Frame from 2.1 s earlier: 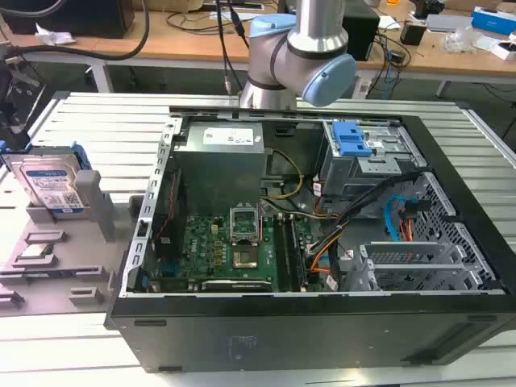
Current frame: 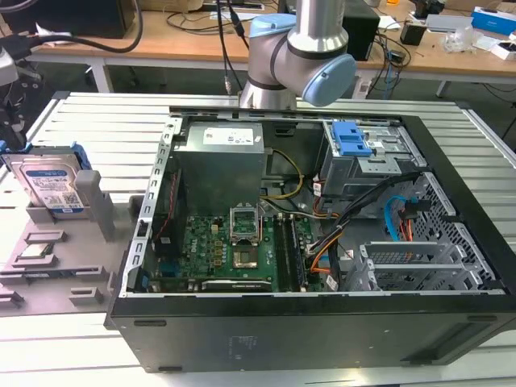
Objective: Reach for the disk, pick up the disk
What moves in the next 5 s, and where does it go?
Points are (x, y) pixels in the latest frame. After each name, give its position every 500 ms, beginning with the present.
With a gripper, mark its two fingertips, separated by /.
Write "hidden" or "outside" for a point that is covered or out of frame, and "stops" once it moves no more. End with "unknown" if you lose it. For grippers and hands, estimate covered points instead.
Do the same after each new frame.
black two-finger gripper: (15, 150)/(23, 146) (15, 150)/(23, 146) (14, 150)/(22, 147) (14, 150)/(22, 148) (13, 150)/(22, 148) (12, 150)/(22, 148) (11, 150)/(21, 148) (9, 151)/(21, 148) (8, 151)/(21, 148) stops

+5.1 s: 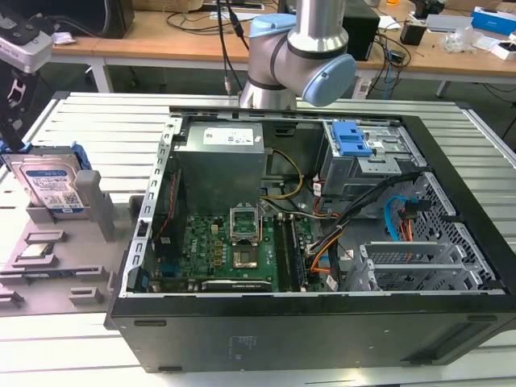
black two-finger gripper: (5, 152)/(21, 148) (4, 152)/(20, 148) (4, 153)/(20, 148) (4, 154)/(20, 148) (4, 154)/(20, 148) (3, 155)/(20, 148) (3, 156)/(20, 148) (4, 156)/(20, 148) (4, 157)/(20, 148) (4, 159)/(22, 145) (3, 162)/(27, 138)

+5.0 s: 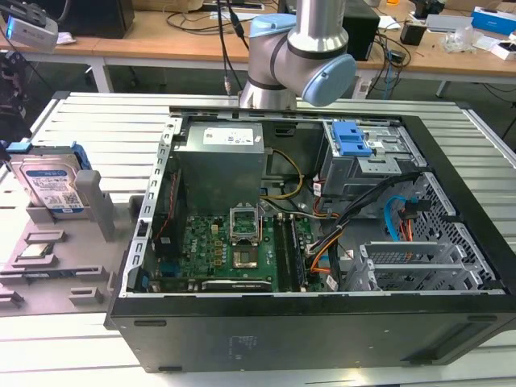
black two-finger gripper: (3, 162)/(27, 138) (6, 158)/(30, 134) (10, 152)/(33, 129) (14, 148)/(37, 125) (14, 148)/(37, 126) (17, 152)/(39, 129) (19, 156)/(40, 133) (21, 159)/(41, 137) (24, 163)/(43, 142) (27, 168)/(44, 147) (31, 176)/(48, 155)

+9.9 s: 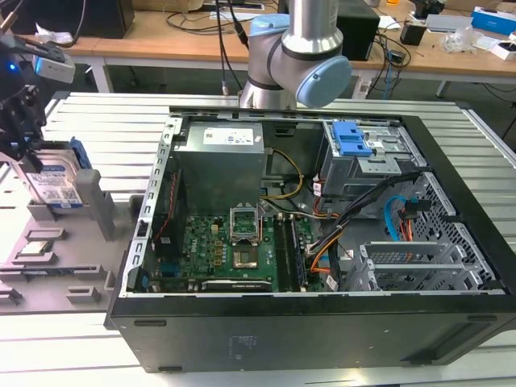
hard disk in blue caddy: (53, 177) (51, 171) (48, 166) (46, 161) (44, 156) (41, 149) (37, 140) (34, 131) (30, 122) (27, 113) (23, 104)
black two-finger gripper: (35, 173)/(41, 160) (32, 167)/(38, 154) (28, 161)/(35, 148) (25, 155)/(32, 142) (22, 149)/(29, 136) (18, 140)/(25, 127) (13, 130)/(20, 116) (8, 119)/(14, 105) (3, 109)/(9, 94) (0, 102)/(6, 88) outside

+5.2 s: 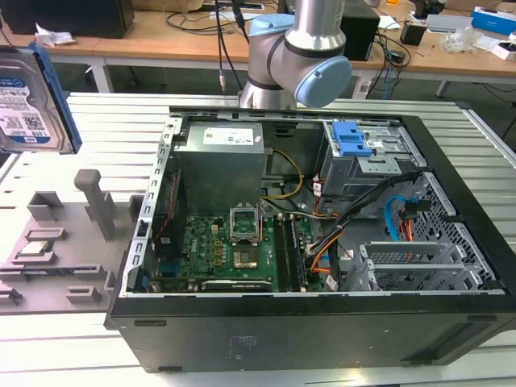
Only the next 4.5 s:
hard disk in blue caddy: (21, 101) (17, 92) (14, 83) (10, 73) (8, 64) (5, 55) (2, 47) (1, 40) (0, 26) (0, 18)

